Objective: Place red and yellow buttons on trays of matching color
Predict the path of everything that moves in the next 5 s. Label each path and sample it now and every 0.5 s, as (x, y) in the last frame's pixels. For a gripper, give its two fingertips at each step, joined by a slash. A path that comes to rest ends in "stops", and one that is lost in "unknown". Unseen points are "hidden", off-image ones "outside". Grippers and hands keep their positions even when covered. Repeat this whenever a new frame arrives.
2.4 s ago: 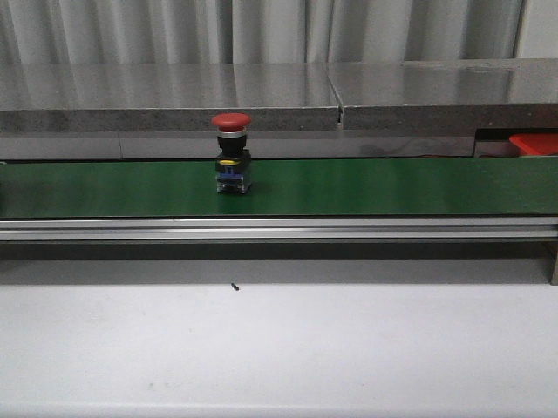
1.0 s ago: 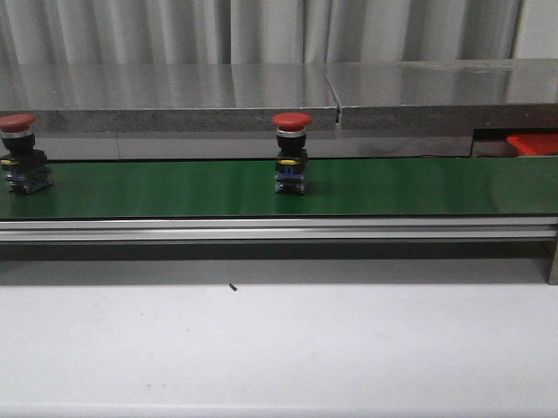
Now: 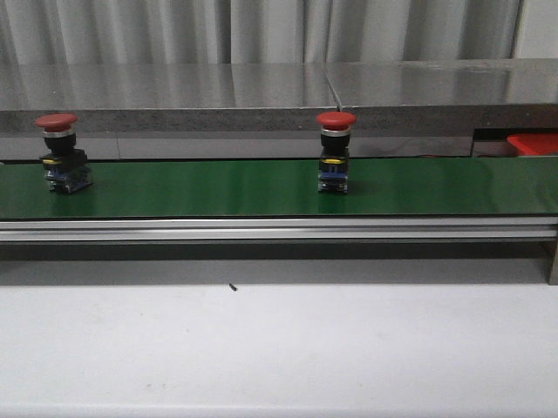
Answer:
red push button: (335, 152) (354, 152) (379, 152) (404, 149) (429, 111) (556, 68) hidden hidden hidden hidden hidden
red push button: (64, 153) (82, 153) (106, 152) (129, 152) (151, 152) (176, 152) (196, 152) (216, 152) (236, 151) (257, 151) (277, 151)
robot's right gripper: outside (523, 56)/outside (389, 131)/(437, 129) (380, 140)/(417, 135) (403, 99)/(429, 97) outside outside outside outside outside outside

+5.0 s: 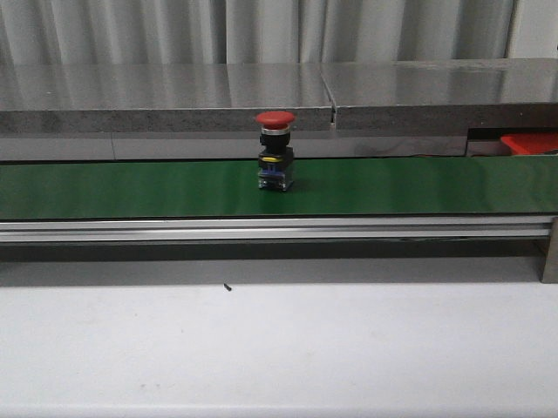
red push button: (276, 151) (302, 150) (325, 150) (348, 150) (372, 150) (420, 95) hidden hidden hidden hidden hidden
robot's right gripper: outside (516, 61)/(556, 65) (389, 116)/(427, 111) (356, 122)/(393, 116) (350, 142)/(381, 136) (375, 107)/(399, 105) outside outside outside outside outside

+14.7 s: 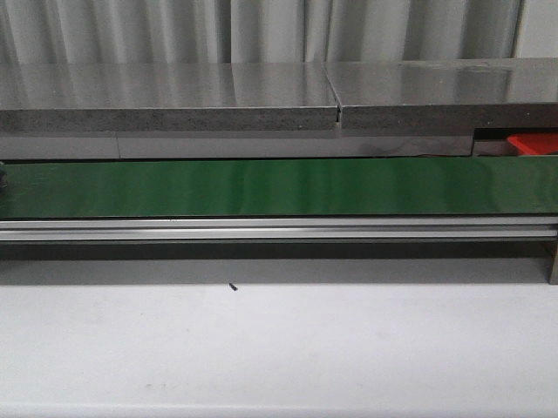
yellow push button: (1, 165) (5, 157) (17, 156) (42, 155) (66, 155) (88, 155) (114, 154) (134, 154) (152, 154) (171, 154) (195, 154)

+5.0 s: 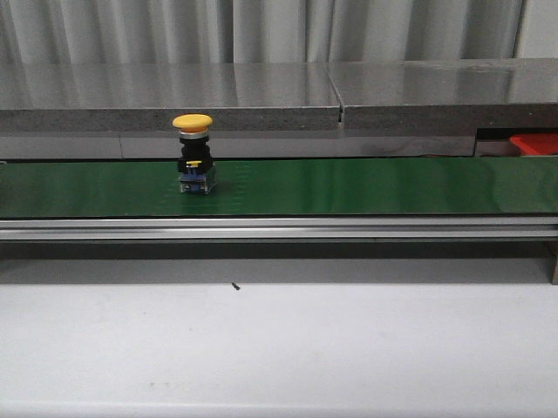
yellow push button: (195, 154) (217, 154) (239, 154) (263, 154) (283, 153) (304, 153) (328, 153) (350, 152) (374, 152) (409, 139) (473, 84)
yellow push button: hidden hidden (2, 160) (13, 156) (28, 155) (47, 155) (69, 155) (91, 154) (113, 154) (136, 154) (152, 154)
robot's right gripper: outside outside outside outside outside outside (412, 95)/(469, 93) (377, 124)/(429, 121) (365, 140)/(415, 136) (374, 135)/(401, 132) (496, 45)/(528, 47)

